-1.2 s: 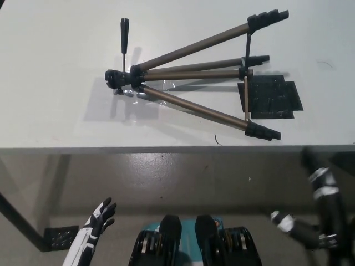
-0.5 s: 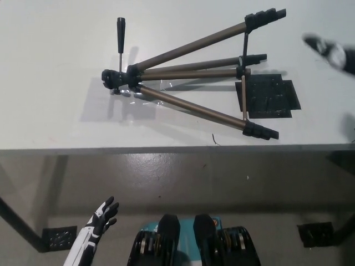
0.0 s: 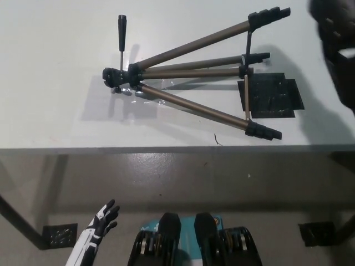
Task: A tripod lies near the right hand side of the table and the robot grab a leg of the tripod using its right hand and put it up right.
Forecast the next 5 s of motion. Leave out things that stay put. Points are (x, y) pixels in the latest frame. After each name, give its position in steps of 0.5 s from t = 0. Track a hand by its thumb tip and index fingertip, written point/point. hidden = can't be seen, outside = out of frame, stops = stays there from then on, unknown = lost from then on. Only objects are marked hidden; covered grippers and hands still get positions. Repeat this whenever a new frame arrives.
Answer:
bronze and black tripod: (196, 73) (196, 73) (196, 73) (199, 75) (203, 75) (205, 62) (215, 21) (215, 19) (206, 37) (206, 43) (206, 43)
left robot hand: (117, 214)/(113, 201) (120, 212)/(116, 198) (124, 208)/(121, 194) (122, 207)/(120, 194) (122, 207)/(120, 194) (123, 209)/(121, 196) (126, 216)/(124, 203) (126, 222)/(124, 209) stops
right robot hand: outside (210, 37)/(214, 0) (207, 49)/(190, 1) (219, 68)/(207, 30) (223, 60)/(216, 45) (230, 52)/(224, 41) (242, 19)/(241, 3) (234, 25)/(235, 14) (225, 51)/(225, 42) (230, 56)/(240, 41) (226, 60)/(245, 32)

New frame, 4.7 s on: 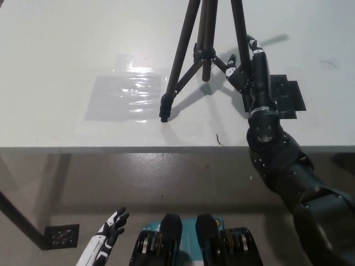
left robot hand: (125, 222)/(124, 208) (126, 222)/(124, 209) (125, 224)/(124, 211) (125, 225)/(124, 211) (125, 226)/(123, 212) (124, 223)/(122, 209) (124, 220)/(122, 207) (123, 219)/(121, 206) (122, 219)/(120, 205) (121, 218)/(120, 205) (119, 217)/(118, 205)
right robot hand: (233, 55)/(247, 37) (221, 63)/(243, 29) (245, 57)/(273, 10) (268, 65)/(313, 19) (265, 175)/(311, 109) (239, 239)/(275, 178) (236, 246)/(270, 187) (238, 242)/(271, 185) (237, 241)/(270, 184) (236, 242)/(268, 185) (235, 243)/(267, 185)

